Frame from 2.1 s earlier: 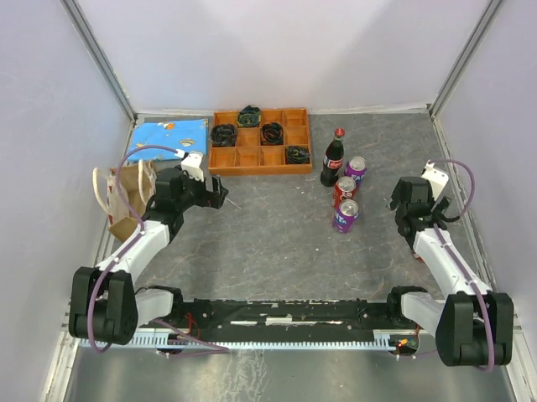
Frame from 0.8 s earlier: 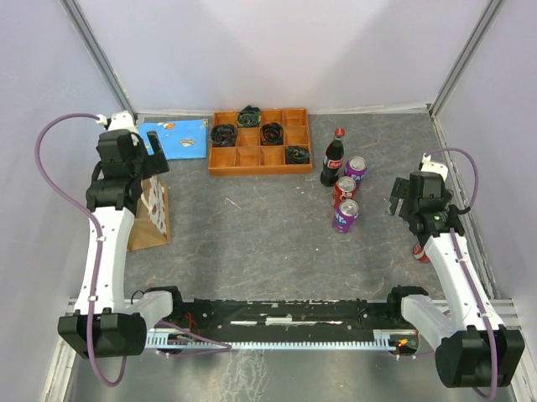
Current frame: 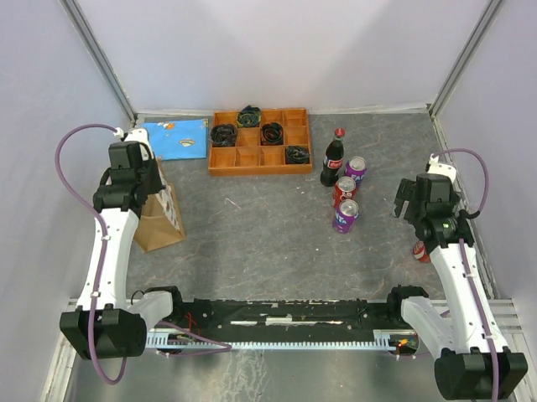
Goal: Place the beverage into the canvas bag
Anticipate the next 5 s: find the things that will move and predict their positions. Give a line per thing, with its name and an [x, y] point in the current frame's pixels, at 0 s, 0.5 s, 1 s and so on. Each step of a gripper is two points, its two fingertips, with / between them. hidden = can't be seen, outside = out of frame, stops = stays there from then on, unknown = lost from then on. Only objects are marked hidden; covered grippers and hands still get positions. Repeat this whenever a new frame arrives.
brown canvas bag: [154, 208] [185, 210] [226, 213] [263, 217] [287, 220] stops
robot's left gripper: [155, 180]/[155, 180] [192, 184]/[192, 184] [241, 186]/[241, 186] [292, 196]/[292, 196] [313, 201]/[313, 201] [301, 192]/[330, 200] [260, 156]/[290, 158] [229, 158]/[257, 156] [245, 161]/[269, 162] [260, 183]/[281, 186] [270, 192]/[270, 192]
robot's right gripper: [402, 207]/[434, 216] [406, 198]/[440, 207] [411, 183]/[446, 193] [417, 192]/[453, 203] [418, 197]/[455, 208] [417, 198]/[454, 208] [411, 189]/[446, 198] [386, 145]/[417, 151] [344, 143]/[373, 147] [311, 180]/[338, 180] [306, 192]/[324, 190]

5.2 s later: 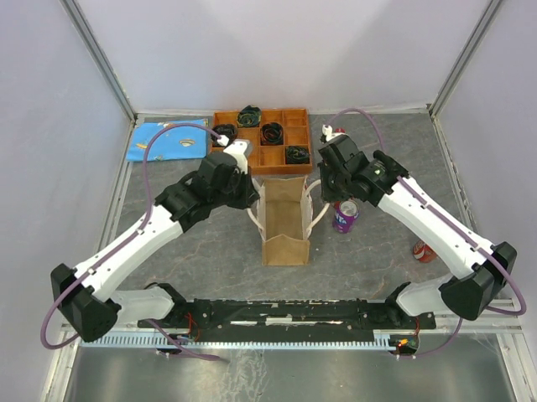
robot's left gripper: [256, 195]/[256, 195] [236, 206]/[236, 206] [223, 211]/[223, 211] [220, 209]/[242, 215] [228, 183]/[253, 191] [232, 175]/[257, 181] [230, 173]/[255, 178] [232, 174]/[257, 179] [233, 174]/[257, 179] stops
robot's right gripper: [323, 196]/[324, 196] [348, 205]/[348, 205] [354, 208]/[354, 208] [336, 207]/[358, 203] [318, 194]/[342, 190] [315, 165]/[345, 161] [329, 142]/[360, 139] [328, 142]/[358, 139] [321, 147]/[348, 145] [327, 144]/[342, 143] [328, 143]/[343, 142]

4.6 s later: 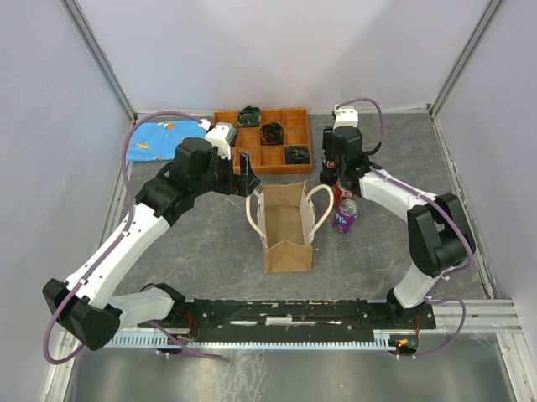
glass cola bottle: [331, 159] [332, 155] [332, 149] [312, 131] [295, 171] [296, 194] [285, 194] [276, 195] [273, 197] stops
robot's left gripper: [234, 175]/[259, 181] [235, 178]/[259, 183] [235, 178]/[259, 183] [235, 178]/[259, 183] [235, 179]/[259, 185] [235, 180]/[259, 186] [235, 183]/[259, 188] stops
robot's right gripper: [328, 143]/[341, 142] [328, 143]/[343, 142] [326, 131]/[342, 129] [303, 108]/[321, 103] [281, 150]/[298, 142] [282, 177]/[297, 168] [269, 176]/[284, 168] [261, 179]/[275, 171] [260, 185]/[274, 178] [257, 187]/[270, 178] [257, 185]/[270, 176]

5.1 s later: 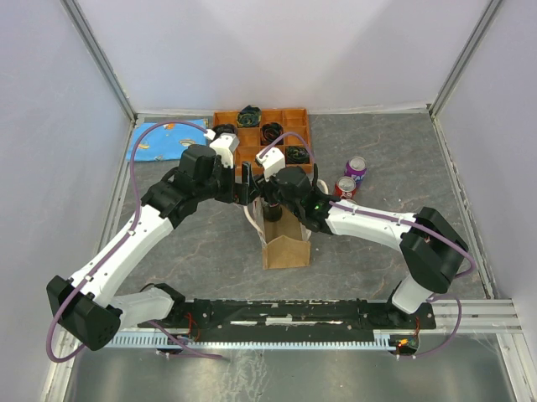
robot's right gripper: [257, 185]/[270, 176] [255, 187]/[273, 175] [258, 186]/[277, 173] [253, 150]/[276, 138] [338, 87]/[365, 89] [346, 146]/[369, 149] [345, 164]/[366, 166] [345, 166]/[366, 167] [345, 167]/[365, 169] [348, 155]/[368, 157] [348, 168]/[368, 169]

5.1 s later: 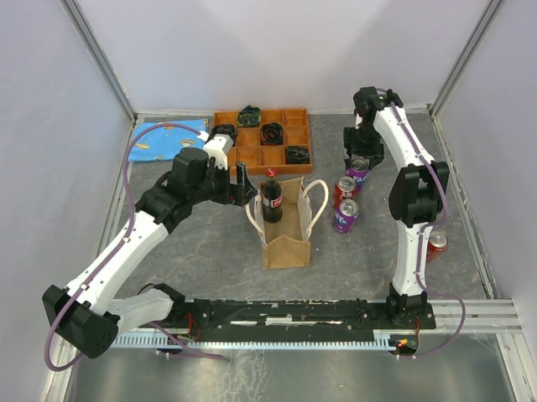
purple soda can: [357, 173] [357, 176] [357, 180] [358, 181] [358, 180] [357, 136] [302, 146] [295, 188] [293, 201] [292, 204] [292, 205]
robot's right gripper: [348, 168]/[368, 169] [347, 174]/[367, 174] [346, 179]/[368, 179] [346, 184]/[369, 184] [348, 183]/[368, 183] [347, 136]/[369, 137] [297, 151]/[319, 147] [288, 198]/[310, 190] [284, 207]/[305, 198] [284, 211]/[304, 201] [285, 213]/[304, 204]

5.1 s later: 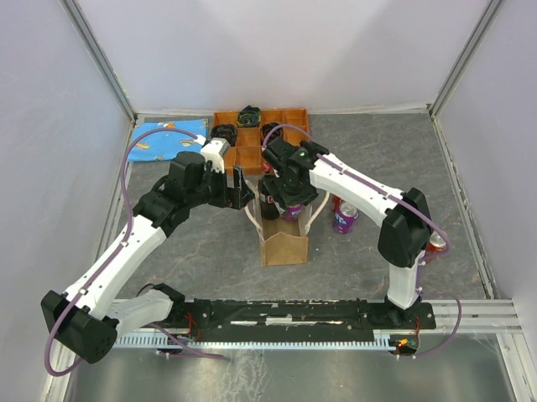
robot's left gripper: [230, 190]/[253, 194] [228, 189]/[251, 194] [227, 189]/[249, 193] [227, 190]/[249, 194] [228, 190]/[250, 194] [228, 191]/[250, 195] [230, 193]/[251, 198] [231, 201]/[252, 206] stops
robot's right gripper: [285, 213]/[304, 204] [286, 213]/[305, 204] [288, 219]/[307, 210] [287, 219]/[307, 209] [285, 217]/[310, 206] [284, 203]/[309, 193] [285, 190]/[303, 183] [306, 141]/[324, 139] [281, 194]/[299, 188] [280, 206]/[302, 198] [280, 208]/[301, 201]

